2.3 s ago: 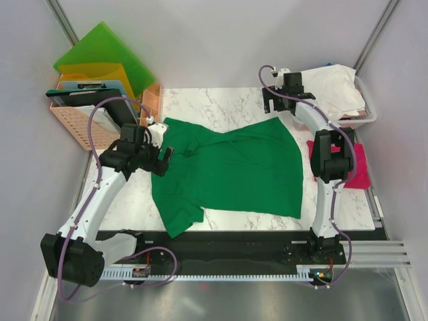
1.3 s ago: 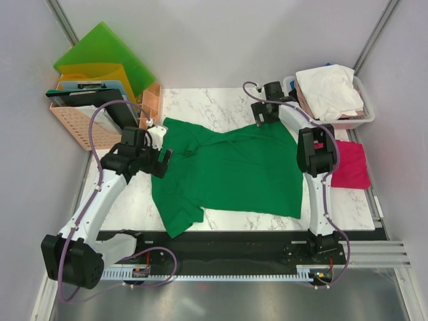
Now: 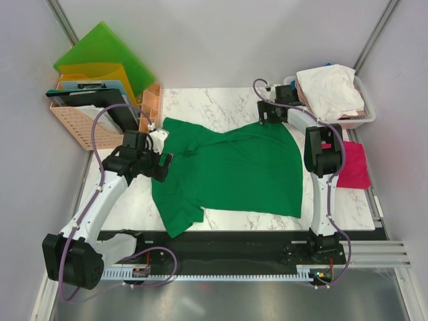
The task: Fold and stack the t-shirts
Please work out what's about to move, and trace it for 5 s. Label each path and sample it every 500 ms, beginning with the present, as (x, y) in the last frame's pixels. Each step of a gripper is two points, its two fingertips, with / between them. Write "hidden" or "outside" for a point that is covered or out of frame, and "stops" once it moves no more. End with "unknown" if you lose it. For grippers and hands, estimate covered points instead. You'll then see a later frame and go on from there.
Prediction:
robot's left gripper: (146, 163)/(167, 173) (147, 164)/(167, 173) (150, 167)/(169, 176) (151, 167)/(170, 177) (151, 167)/(170, 177) (151, 166)/(170, 176) (151, 166)/(169, 177) (151, 168)/(169, 179) (151, 168)/(169, 179) (151, 170)/(169, 180) (151, 172)/(169, 183)
robot's right gripper: (261, 123)/(276, 120) (272, 121)/(272, 121) (276, 130)/(276, 130) (277, 126)/(277, 126) (281, 152)/(281, 152) (276, 167)/(292, 159) (281, 167)/(294, 164) (287, 161)/(301, 159) (292, 160)/(292, 160) (296, 146)/(296, 146) (289, 136)/(300, 134)

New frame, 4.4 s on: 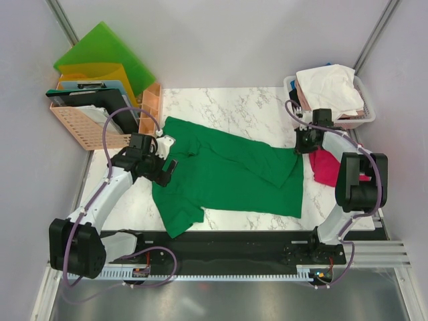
green t-shirt: (223, 176) (227, 171) (229, 169) stops
robot's right gripper: (295, 152)/(295, 152) (292, 133)/(299, 133) (292, 145)/(300, 144) (286, 163)/(292, 162) (282, 165)/(291, 165) (286, 164)/(286, 164) (294, 125)/(294, 125) (295, 118)/(295, 118) (296, 121)/(296, 121) (293, 145)/(297, 144) (300, 146)/(315, 142)

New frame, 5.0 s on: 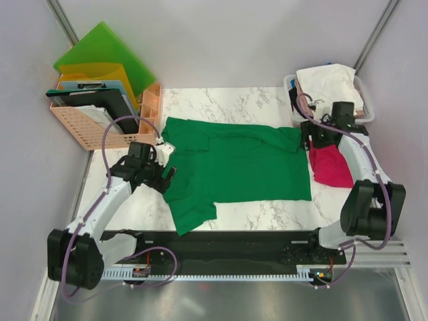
robot's left gripper: (151, 174)/(168, 185) (132, 154)/(155, 164) (129, 161)/(152, 171) (128, 164)/(151, 173) (129, 168)/(151, 178) (131, 169)/(152, 179) (136, 171)/(156, 183) (139, 173)/(158, 185) (157, 159)/(174, 172) (161, 161)/(178, 171) (168, 157)/(183, 167)
robot's right gripper: (300, 146)/(315, 142) (323, 121)/(340, 123) (306, 99)/(324, 101) (304, 103)/(322, 105) (300, 102)/(319, 102) (299, 101)/(318, 101) (302, 88)/(323, 88) (305, 139)/(327, 136) (297, 153)/(314, 150) (289, 151)/(300, 152) (286, 143)/(295, 144)

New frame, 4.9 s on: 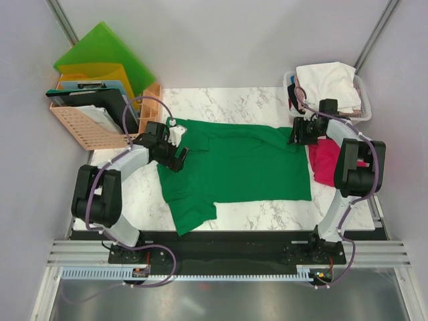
robot's right gripper: (287, 143)/(297, 144) (290, 145)/(290, 145) (296, 139)/(296, 139) (295, 137)/(309, 134) (262, 134)/(271, 129) (243, 138)/(252, 133) (241, 141)/(249, 136) (245, 140)/(245, 140) (239, 140)/(251, 133) (275, 140)/(288, 139) (278, 148)/(284, 153)

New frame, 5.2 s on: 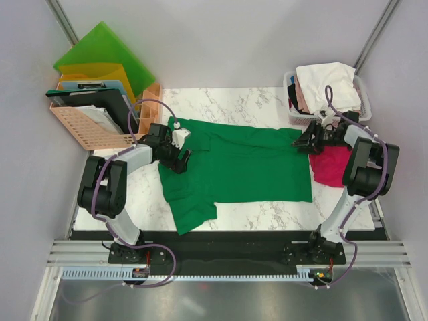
robot's right gripper: (291, 145)/(297, 150) (296, 144)/(303, 147) (296, 139)/(303, 143) (292, 135)/(298, 138) (294, 139)/(294, 139) (291, 138)/(299, 140) (292, 146)/(297, 147) (297, 146)/(302, 147) (295, 148)/(296, 148) (298, 140)/(298, 140) (302, 142)/(302, 142)

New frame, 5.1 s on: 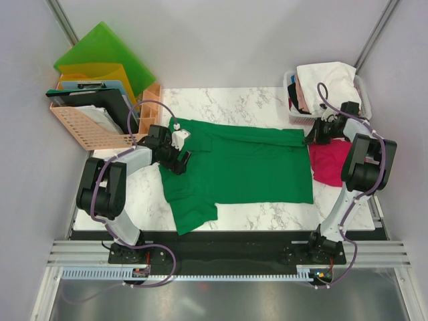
robot's right gripper: (303, 142)/(303, 142) (303, 138)/(303, 138) (297, 128)/(297, 128) (286, 129)/(298, 129) (296, 142)/(308, 142) (293, 153)/(301, 154) (296, 140)/(296, 140) (287, 123)/(288, 123) (286, 136)/(303, 136) (292, 141)/(301, 140) (289, 144)/(298, 144)

